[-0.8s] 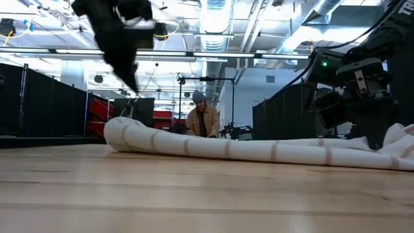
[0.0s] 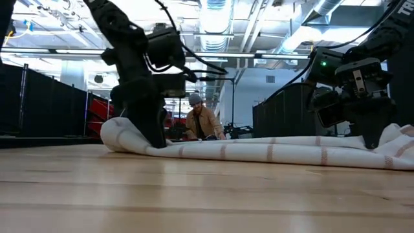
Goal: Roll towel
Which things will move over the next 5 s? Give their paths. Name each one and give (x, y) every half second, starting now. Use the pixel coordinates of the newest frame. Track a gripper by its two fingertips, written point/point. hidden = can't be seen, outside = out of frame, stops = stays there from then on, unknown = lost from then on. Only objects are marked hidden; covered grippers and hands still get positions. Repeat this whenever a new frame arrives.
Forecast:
white towel with red stripes: (261, 149) (257, 148) (253, 149) (242, 149) (219, 148) (210, 148) stops
robot's left gripper: (163, 150)/(160, 149) (152, 144)/(151, 143) (137, 157)/(136, 156) (137, 151)/(137, 150) (128, 150)/(128, 148) (119, 121)/(118, 117) (90, 141)/(88, 140) (103, 103)/(101, 99) (106, 55)/(106, 55) (96, 37)/(96, 37) (104, 60)/(104, 60)
robot's right gripper: (367, 155)/(367, 155) (363, 151)/(366, 157) (309, 102)/(315, 121) (337, 124)/(341, 142) (320, 148)/(324, 161) (320, 124)/(323, 139) (327, 130)/(328, 144) (332, 123)/(333, 139) (272, 81)/(272, 82) (278, 12)/(278, 12) (312, 24)/(312, 24)

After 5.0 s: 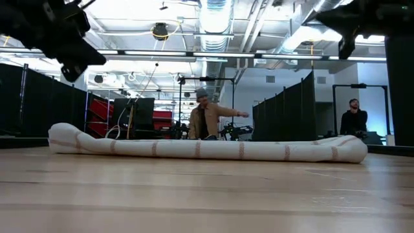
robot's left gripper: (104, 60)/(104, 60) (108, 53)/(108, 53) (109, 50)/(109, 50) (108, 51)/(108, 51) (99, 42)/(99, 42) (100, 50)/(100, 50) stops
robot's right gripper: (312, 24)/(312, 24) (327, 10)/(327, 10) (327, 23)/(326, 23) (319, 66)/(319, 66) stops

